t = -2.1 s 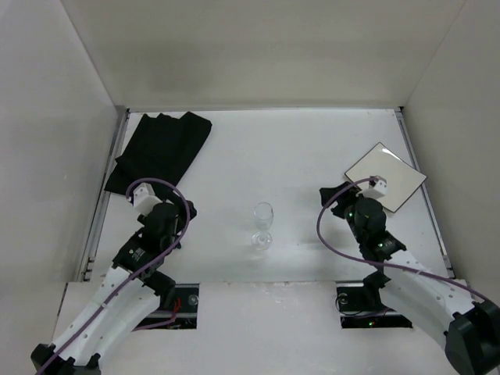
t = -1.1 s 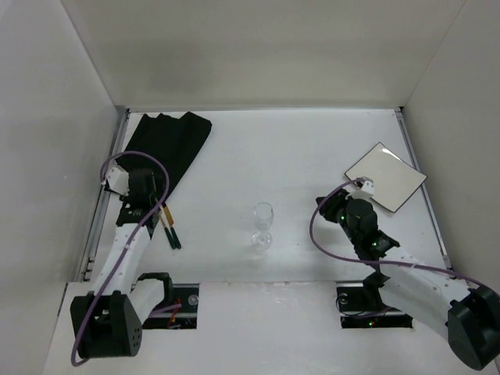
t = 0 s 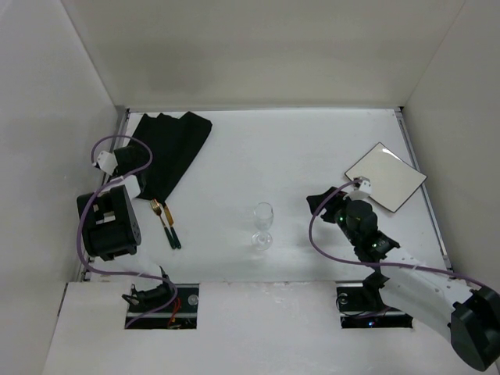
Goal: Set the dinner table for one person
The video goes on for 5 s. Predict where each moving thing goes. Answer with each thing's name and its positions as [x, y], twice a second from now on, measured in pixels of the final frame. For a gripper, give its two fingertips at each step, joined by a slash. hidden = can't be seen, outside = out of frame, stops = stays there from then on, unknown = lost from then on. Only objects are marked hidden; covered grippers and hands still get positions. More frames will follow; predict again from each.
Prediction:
black cloth placemat: [160, 154] [183, 147] [218, 149] [229, 148] [229, 148] [233, 150] [247, 157] [256, 157] stops
robot's left gripper: [139, 179]/[141, 176] [174, 131]/[174, 131] [250, 141]/[252, 140] [223, 147]/[231, 137] [187, 188]/[195, 177] [174, 192]/[175, 191] [186, 180]/[187, 179] [191, 169]/[192, 168] [185, 172]/[188, 168] [180, 160]/[188, 152] [200, 207]/[209, 201]
robot's right gripper: [308, 197]/[322, 201] [308, 196]/[322, 201] [311, 192]/[328, 198] [302, 163]/[318, 175] [290, 154]/[298, 163] [294, 161]/[294, 161] [304, 181]/[304, 181] [306, 191]/[306, 192] [303, 185]/[309, 195] [320, 171]/[328, 185] [393, 208]/[394, 222]

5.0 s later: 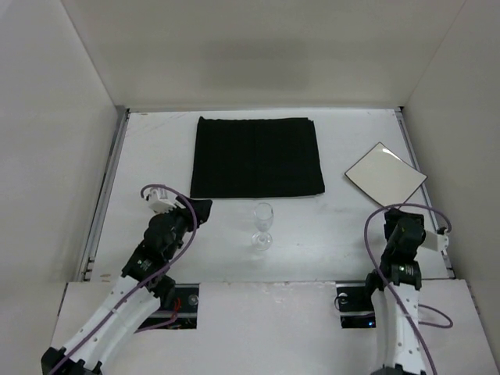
square white plate: [385, 177] [385, 177] [385, 177] [384, 175] [384, 170] [383, 166] [353, 150] [311, 134] [277, 132] [262, 143] [254, 146]
robot's right gripper: [393, 208]/[395, 222] [391, 209]/[394, 227] [391, 203]/[392, 216] [389, 202]/[389, 208] [392, 194]/[392, 195] [396, 190]/[396, 191] [386, 172]/[386, 173] [332, 152]/[332, 153] [297, 146]/[297, 147] [286, 157]/[286, 158] [279, 160]/[279, 161]

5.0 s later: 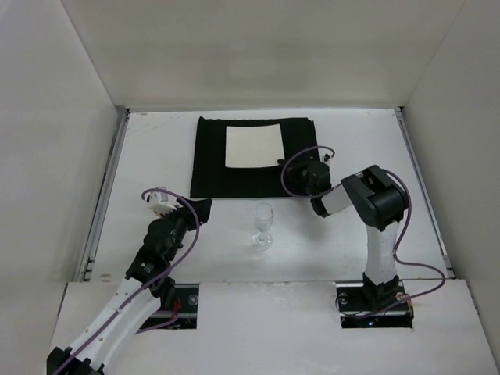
clear stemmed glass: [262, 226] [262, 226] [262, 226] [262, 226] [262, 226] [262, 226] [262, 226] [262, 226] [262, 226] [264, 219] [278, 177]
robot's right gripper: [279, 160]/[279, 161] [280, 164]/[280, 167] [283, 153]/[284, 164] [288, 151]/[289, 162] [305, 141]/[306, 142] [268, 179]/[283, 175] [270, 201]/[283, 195] [265, 206]/[275, 201] [267, 209]/[273, 206] [270, 205]/[271, 205] [292, 154]/[293, 154]

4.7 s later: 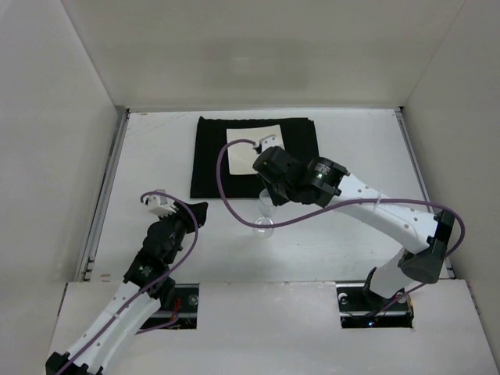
clear stemmed glass: [266, 213] [288, 149] [301, 123] [300, 118] stops
robot's left gripper: [198, 206]/[204, 203] [197, 206]/[204, 203] [198, 207]/[205, 204] [198, 209]/[205, 206] [198, 209]/[205, 206] [198, 209]/[205, 206] [196, 209]/[203, 206] [192, 212]/[199, 209] [178, 221]/[180, 220] [169, 230]/[173, 226] [168, 234]/[172, 231]
robot's right gripper: [276, 192]/[277, 191] [305, 120]/[306, 120] [312, 109]/[313, 109] [312, 104]/[313, 103] [311, 105]/[312, 105] [304, 102]/[315, 102] [306, 89]/[322, 90] [322, 85]/[332, 86] [304, 183]/[305, 183] [291, 203]/[295, 202] [287, 204]/[292, 203]

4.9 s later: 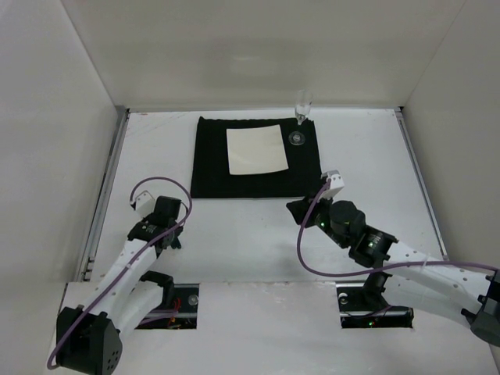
gold fork with dark handle: [163, 223] [163, 223] [163, 223] [163, 223] [163, 223] [163, 223] [163, 223] [164, 223] [165, 223] hidden [255, 155]
robot's left gripper: [168, 234]/[172, 231] [167, 233]/[168, 231] [171, 233]/[172, 232] [168, 236]/[169, 235] [168, 238]/[169, 237] [167, 240]/[169, 237] [165, 237]/[167, 234] [167, 240]/[170, 238] [169, 238]/[171, 236] [166, 236]/[168, 235] [206, 186]/[208, 186]
robot's right gripper: [287, 203]/[292, 202] [286, 203]/[290, 202] [285, 204]/[290, 203] [286, 204]/[290, 203] [286, 206]/[291, 204] [286, 205]/[291, 204] [286, 205]/[291, 204] [286, 205]/[291, 204] [287, 204]/[292, 203] [291, 203]/[296, 201] [308, 191]/[314, 191]

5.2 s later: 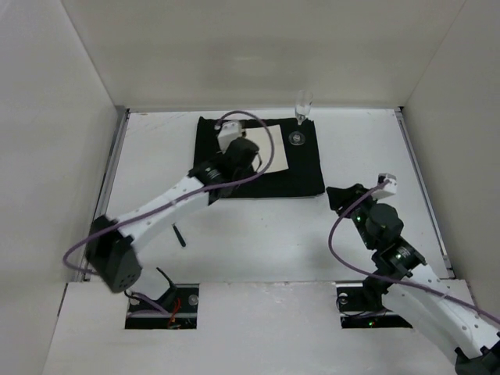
gold fork with dark handle: [255, 155] hidden hidden hidden hidden hidden [297, 162] stops
robot's left gripper: [247, 167]/[249, 166] [304, 165]/[306, 164] [301, 172]/[303, 172] [299, 172]/[300, 172] [298, 173]/[301, 173] [296, 173]/[305, 171] [295, 149]/[299, 148] [181, 206]/[187, 202] [176, 237]/[182, 231] [179, 237]/[183, 233] [181, 235]/[182, 233]
robot's right gripper: [328, 187]/[335, 189] [343, 197]/[351, 202] [342, 198]/[350, 204] [340, 199]/[349, 204] [340, 199]/[349, 204] [341, 199]/[349, 204] [344, 200]/[347, 202] [337, 204]/[340, 205] [331, 205]/[335, 207] stops

